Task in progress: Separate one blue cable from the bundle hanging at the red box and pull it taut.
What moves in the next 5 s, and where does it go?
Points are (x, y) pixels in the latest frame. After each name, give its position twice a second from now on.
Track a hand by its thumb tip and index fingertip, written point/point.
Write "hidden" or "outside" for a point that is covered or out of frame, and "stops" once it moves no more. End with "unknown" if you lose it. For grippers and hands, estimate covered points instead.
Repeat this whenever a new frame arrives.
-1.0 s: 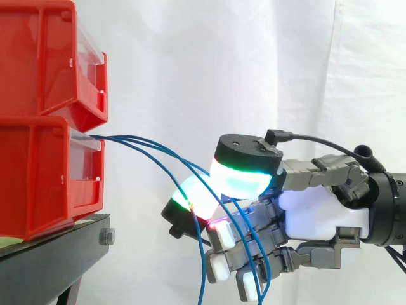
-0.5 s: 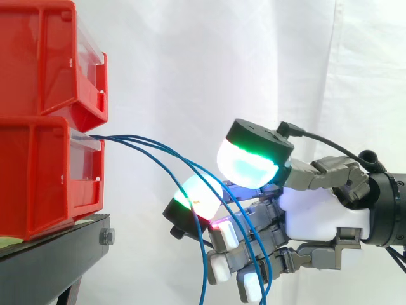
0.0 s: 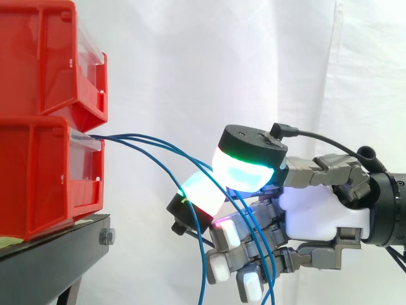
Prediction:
blue cable: (218, 174) (222, 172) (227, 170) (230, 168) (230, 170) (231, 186) (240, 168) (243, 154) (241, 158) (233, 179) (240, 210)
blue cable: (214, 180) (216, 178) (218, 176) (219, 173) (216, 177) (215, 185) (224, 182) (218, 181) (198, 183) (186, 193) (184, 195)
five-fingered robot hand: (235, 180)/(208, 186) (238, 178)/(211, 183) (241, 176)/(214, 181) (239, 169)/(216, 179) (251, 196)/(216, 180) (244, 170)/(224, 198) (248, 157)/(233, 179) (248, 147)/(236, 165) (245, 150)/(232, 168) (247, 176)/(235, 193) (256, 207)/(246, 226)

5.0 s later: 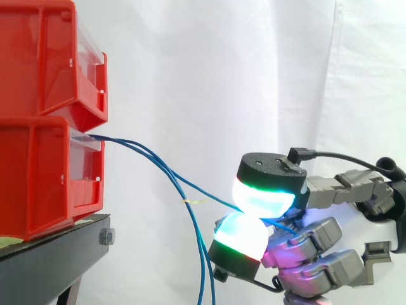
blue cable: (240, 210) (249, 193) (255, 172) (258, 146) (254, 156) (250, 161) stops
blue cable: (184, 195) (191, 191) (197, 188) (201, 183) (199, 185) (198, 186) stops
five-fingered robot hand: (256, 207)/(246, 226) (275, 191)/(266, 210) (282, 167)/(272, 189) (270, 131)/(258, 160) (261, 147)/(253, 169) (257, 155)/(249, 174) stops

